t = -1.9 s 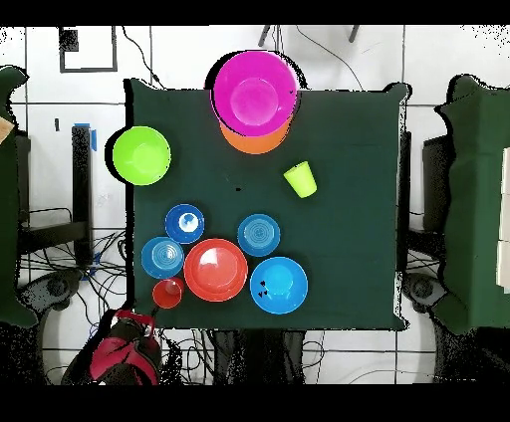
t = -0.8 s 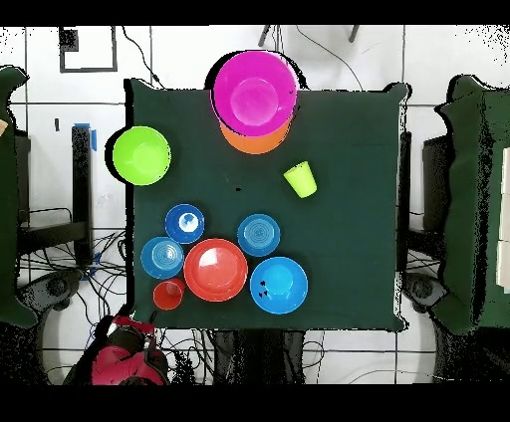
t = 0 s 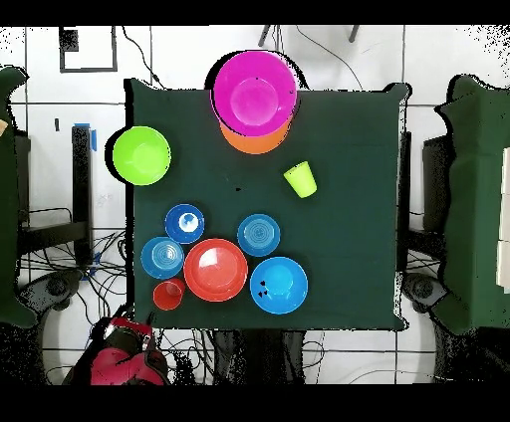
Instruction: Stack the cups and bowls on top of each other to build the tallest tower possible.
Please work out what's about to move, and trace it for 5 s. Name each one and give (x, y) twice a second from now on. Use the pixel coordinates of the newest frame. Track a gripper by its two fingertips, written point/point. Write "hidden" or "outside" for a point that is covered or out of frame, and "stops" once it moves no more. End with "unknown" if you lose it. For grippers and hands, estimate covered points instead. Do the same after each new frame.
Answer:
gripper: (134, 306)/(149, 311) (146, 299)/(161, 304) (148, 298)/(163, 303) (145, 301)/(161, 305) (145, 299)/(160, 304) (151, 295)/(166, 300) (158, 291)/(172, 296) (160, 291)/(175, 296) (161, 293)/(176, 298) (159, 293)/(173, 298) (153, 294)/(167, 298)

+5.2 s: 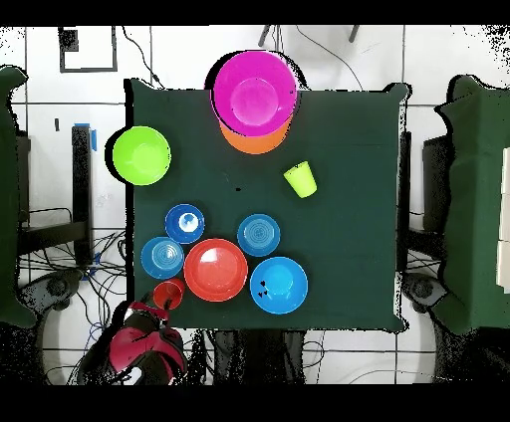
red cup: (168, 294) (168, 294) (168, 294) (170, 296) (176, 299) (179, 301) (181, 303) (184, 307) (184, 309) (185, 308) (201, 291)
gripper: (152, 293)/(167, 298) (148, 291)/(163, 296) (151, 291)/(165, 296) (159, 295)/(173, 300) (166, 295)/(170, 297) (169, 295)/(169, 295) (169, 295)/(169, 295) (173, 300)/(173, 300) (173, 303)/(173, 303) (169, 300)/(169, 300) (190, 285)/(190, 285)

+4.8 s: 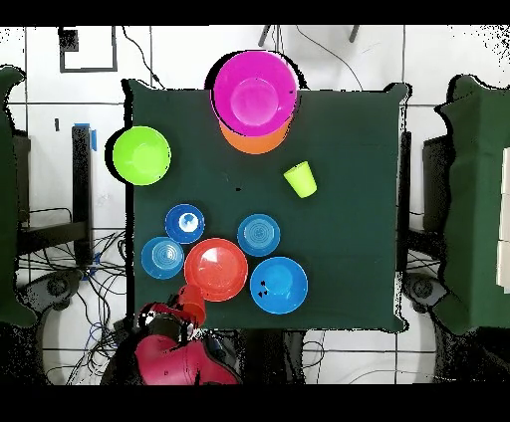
red cup: (191, 306) (211, 275) (218, 244) (230, 217) (245, 202) (262, 192) (274, 182) (254, 153) (243, 130) (254, 121) (252, 115)
magenta bowl: (255, 94) (255, 94) (255, 94) (255, 94) (255, 94) (255, 94) (255, 94) (255, 94) (257, 71) hidden (220, 72)
gripper: (179, 295)/(179, 295) (198, 266)/(198, 266) (206, 234)/(206, 234) (219, 207)/(219, 207) (235, 191)/(235, 191) (253, 183)/(253, 183) (263, 173)/(263, 173) (243, 143)/(243, 143) (230, 121)/(230, 121) (239, 112)/(239, 112) (238, 100)/(238, 100)

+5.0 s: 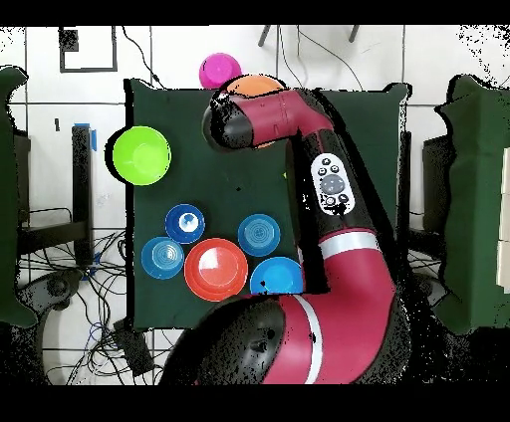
red cup: (252, 115) (245, 107) (240, 107) (230, 131) (198, 141) (185, 143) (185, 142) (190, 141) (200, 139) (211, 134) (220, 129)
orange bowl: (253, 111) (253, 103) stops
gripper: (238, 100)/(238, 100) (232, 90)/(232, 90) (226, 93)/(240, 100) (211, 136)/(226, 142) (202, 165)/(218, 171) (203, 172)/(219, 178) (200, 181)/(216, 187) (199, 184)/(214, 190) (196, 185)/(210, 191) (193, 194)/(207, 201) (185, 210)/(199, 215)

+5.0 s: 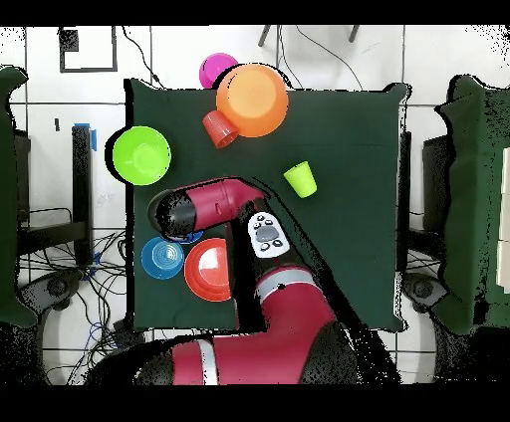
gripper: (185, 210)/(199, 215) (160, 212)/(175, 217) (155, 198)/(170, 204) (159, 187)/(173, 194) (165, 168)/(180, 176) (179, 125)/(189, 132) (199, 101)/(199, 101) (217, 80)/(217, 80) (226, 62)/(226, 62) (238, 46)/(238, 46) (251, 37)/(251, 37)

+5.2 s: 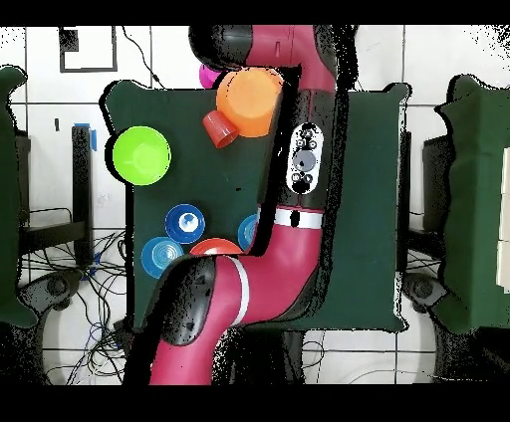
gripper: (258, 38)/(258, 38) (268, 39)/(268, 39) (261, 37)/(261, 37) (246, 33)/(246, 33) (235, 37)/(235, 37) (236, 44)/(236, 44) (239, 42)/(239, 42) (234, 43)/(234, 43) (227, 45)/(227, 45) (225, 43)/(225, 43) (230, 39)/(230, 39)

